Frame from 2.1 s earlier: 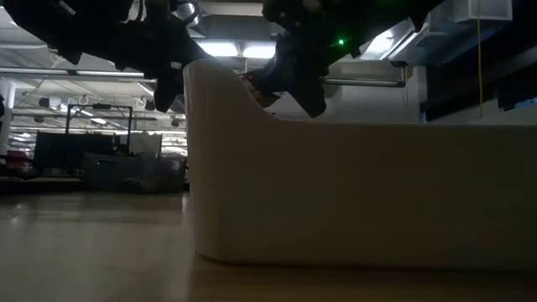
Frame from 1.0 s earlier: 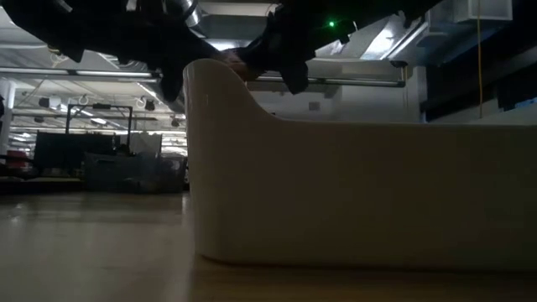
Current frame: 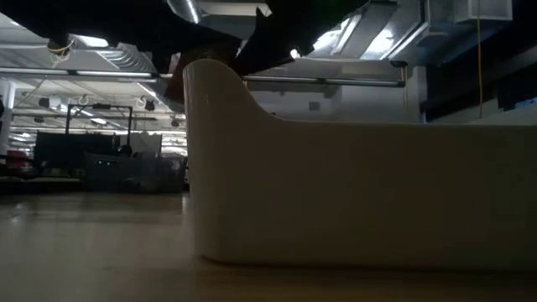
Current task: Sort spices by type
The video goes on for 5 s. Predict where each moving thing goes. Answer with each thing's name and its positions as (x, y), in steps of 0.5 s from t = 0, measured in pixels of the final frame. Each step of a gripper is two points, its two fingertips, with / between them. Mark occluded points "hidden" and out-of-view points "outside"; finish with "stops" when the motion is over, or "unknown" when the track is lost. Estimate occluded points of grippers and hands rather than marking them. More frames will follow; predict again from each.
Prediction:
small orange spice packet: (195, 79) (177, 92) (169, 120) (172, 146) (171, 158) (170, 167) (170, 169) (171, 168) (171, 169) (165, 177) (164, 179)
robot's left gripper: (211, 38)/(211, 38) (186, 63)/(186, 63) (177, 103)/(177, 103) (179, 127)/(179, 127) (182, 131)/(182, 131) (172, 155)/(172, 155) (178, 152)/(178, 152) (176, 148)/(184, 148) (179, 118)/(186, 117) (195, 107)/(197, 101) (195, 116)/(195, 108)
robot's right gripper: (232, 67)/(242, 68) (258, 127)/(266, 127) (261, 132)/(269, 132) (261, 132)/(268, 133) (260, 131)/(268, 132) (260, 131)/(268, 133) (260, 131)/(268, 133) (260, 131)/(268, 133) (259, 130)/(267, 131) (316, 64)/(320, 68) (365, 87)/(375, 86)

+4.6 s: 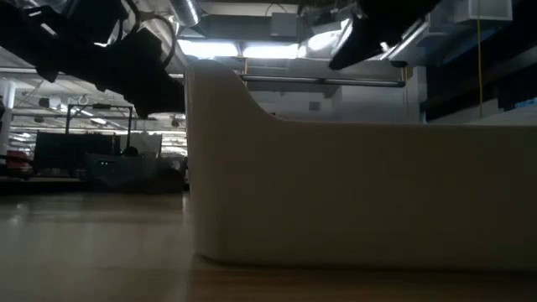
robot's left gripper: (195, 107)/(196, 100) (195, 118)/(195, 110) (195, 119)/(195, 112) stops
robot's right gripper: (333, 62)/(338, 63) (368, 96)/(379, 95) (403, 123)/(417, 122) (419, 136)/(434, 132) (422, 141)/(438, 136) (426, 150)/(443, 146) (418, 141)/(432, 137) (419, 138)/(425, 134) (432, 140)/(435, 135) (434, 152)/(435, 146) (433, 150)/(434, 149)

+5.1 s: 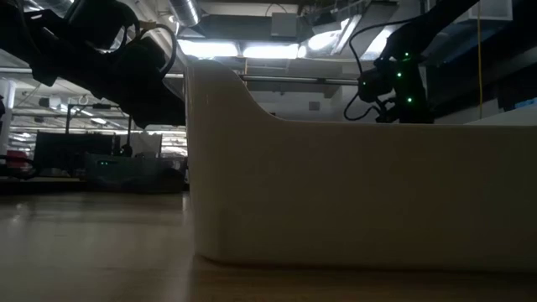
red-orange spice packet: hidden (382, 137) (345, 122) (291, 95) (260, 77) (248, 79) (236, 82) (216, 88) (184, 99) (165, 120) (151, 147)
robot's left gripper: (193, 122)/(193, 115) (193, 122)/(193, 115) (200, 111)/(200, 104) (216, 77)/(220, 65) (230, 62)/(235, 50) (232, 78)/(239, 68) (232, 79)/(237, 72) (234, 73)/(235, 73) (193, 74)/(193, 74) (171, 105)/(171, 105) (157, 132)/(157, 132)
robot's right gripper: (433, 149)/(433, 149) (412, 130)/(412, 130) (351, 94)/(351, 94) (301, 63)/(301, 63) (277, 42)/(277, 42) (251, 72)/(251, 72) (239, 57)/(239, 57) (235, 50)/(237, 52) (298, 58)/(298, 62) (307, 96)/(306, 98) (304, 98)/(303, 101)

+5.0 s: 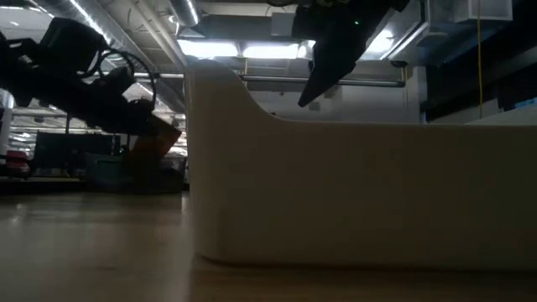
red-orange spice packet: (151, 147) (153, 157) (151, 159) (146, 159) stops
robot's left gripper: (157, 132)/(157, 132) (164, 125)/(164, 125) (161, 137)/(162, 137) (164, 129)/(170, 131) (174, 85)/(177, 84) (169, 59)/(162, 51) (151, 40)/(137, 30) (106, 3)/outside outside outside outside
robot's right gripper: (304, 98)/(303, 101) (301, 96)/(300, 99) (301, 96)/(301, 99) (301, 96)/(301, 99) (299, 97)/(299, 99) (290, 100)/(290, 103) (274, 83)/(275, 88) (274, 81)/(276, 88) (272, 77)/(274, 84) (268, 71)/(270, 80) (268, 71)/(271, 80)

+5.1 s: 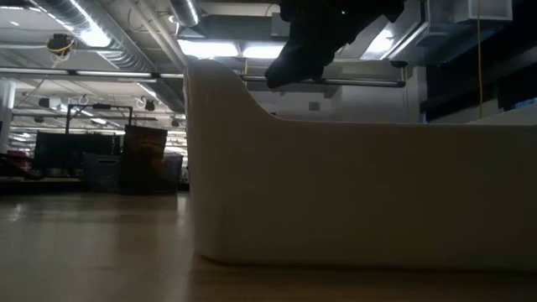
robot's left gripper: outside outside outside outside outside outside outside outside outside outside (116, 66)/(116, 66)
robot's right gripper: (268, 71)/(271, 80) (268, 71)/(270, 80) (268, 71)/(271, 80) (268, 72)/(271, 80) (267, 80)/(270, 88) (266, 85)/(269, 92) (266, 85)/(269, 92) (266, 85)/(269, 92) (265, 84)/(268, 92) (261, 79)/(264, 86) (259, 77)/(260, 81)

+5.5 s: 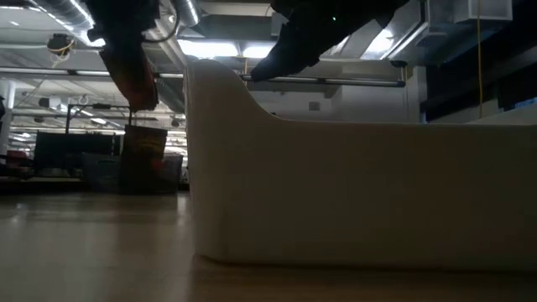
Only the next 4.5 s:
dark orange spice packet: (131, 76) (132, 112) (133, 147) (132, 160) (133, 160) stops
robot's left gripper: (143, 76)/(143, 76) (146, 109)/(146, 109) (145, 147)/(145, 147) (138, 158)/(139, 158) (140, 153)/(145, 154) (166, 107)/(171, 105) (201, 54)/(201, 47) (173, 95)/(174, 90) (113, 165)/(123, 166) (137, 169)/(147, 170)
robot's right gripper: (254, 70)/(255, 74) (253, 69)/(255, 73) (256, 73)/(257, 77) (256, 73)/(257, 77) (255, 73)/(257, 76) (255, 73)/(257, 76) (273, 78)/(272, 82) (340, 72)/(338, 77) (342, 78)/(339, 81) (342, 78)/(340, 82)

